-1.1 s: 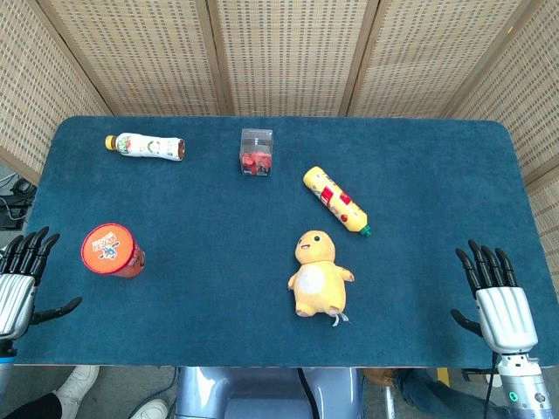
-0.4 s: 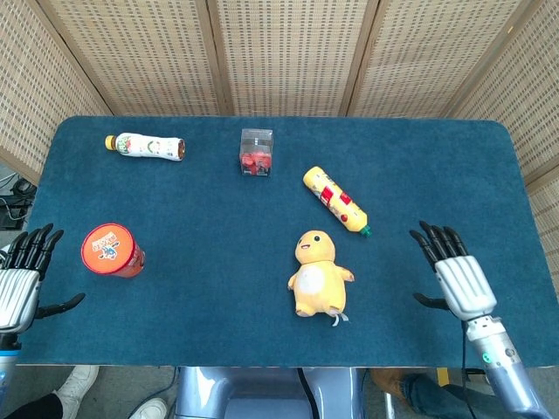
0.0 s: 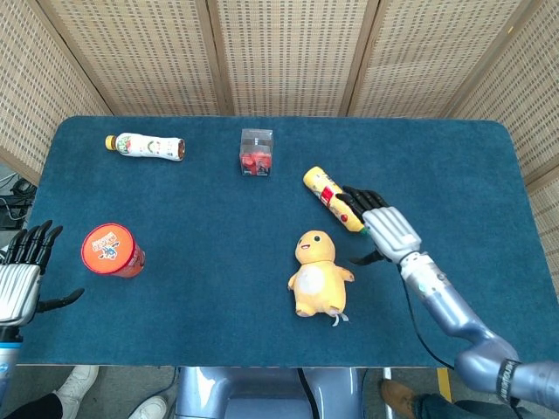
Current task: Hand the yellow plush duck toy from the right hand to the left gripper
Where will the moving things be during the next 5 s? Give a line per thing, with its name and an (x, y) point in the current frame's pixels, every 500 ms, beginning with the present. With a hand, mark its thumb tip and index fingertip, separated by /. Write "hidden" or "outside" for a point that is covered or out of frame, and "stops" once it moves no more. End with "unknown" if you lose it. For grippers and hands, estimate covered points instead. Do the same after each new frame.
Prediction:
yellow plush duck toy: (319, 276) (319, 276) (323, 277) (320, 275) (292, 248) (265, 216) (258, 214) (249, 212) (247, 211) (248, 215) (244, 208)
left robot hand: (84, 290)/(62, 227) (86, 287)/(65, 225) (87, 288)/(67, 226) (91, 286)/(73, 224) (112, 269)/(97, 204) (160, 242)/(156, 174) (224, 243)/(231, 182) (247, 244)/(244, 195) (250, 245)/(246, 196) (250, 237)/(245, 192) (246, 231)/(239, 187)
right robot hand: (349, 259)/(336, 195) (308, 264)/(293, 209) (316, 264)/(305, 225) (316, 260)/(308, 230) (291, 235)/(278, 203) (268, 211)/(250, 176) (260, 210)/(240, 176) (240, 208)/(221, 175) (238, 208)/(218, 175) (243, 210)/(224, 175) (263, 208)/(242, 159)

